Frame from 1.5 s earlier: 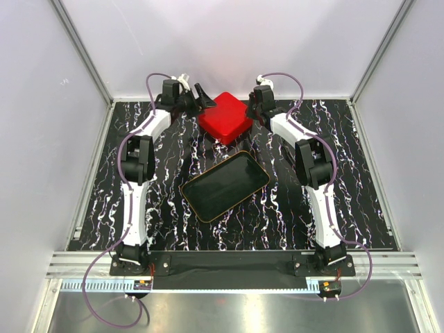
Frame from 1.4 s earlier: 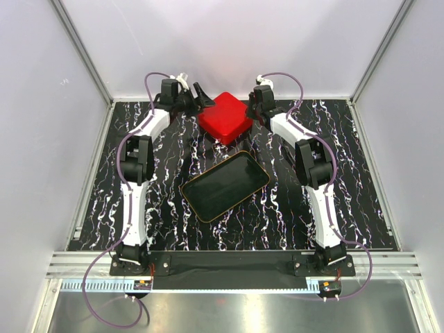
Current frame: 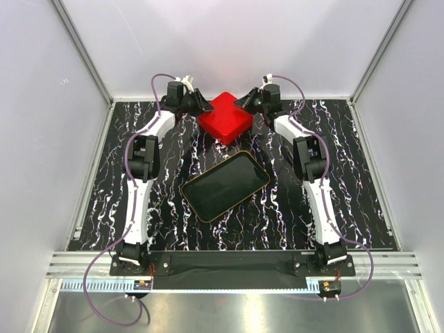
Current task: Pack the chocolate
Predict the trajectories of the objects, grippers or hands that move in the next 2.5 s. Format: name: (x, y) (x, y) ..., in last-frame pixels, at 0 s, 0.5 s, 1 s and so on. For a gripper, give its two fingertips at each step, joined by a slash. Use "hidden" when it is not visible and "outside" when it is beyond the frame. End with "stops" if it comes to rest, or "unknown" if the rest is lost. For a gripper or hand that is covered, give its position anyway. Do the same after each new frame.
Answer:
robot's left gripper: (211, 109)/(214, 108) (211, 109)/(214, 108) (212, 110)/(215, 109) (188, 93)/(205, 88) (171, 131)/(192, 131) (161, 149)/(183, 153)
robot's right gripper: (235, 102)/(235, 102) (227, 91)/(227, 91) (232, 98)/(232, 98) (246, 82)/(260, 90) (276, 135)/(297, 141) (285, 156)/(306, 162)

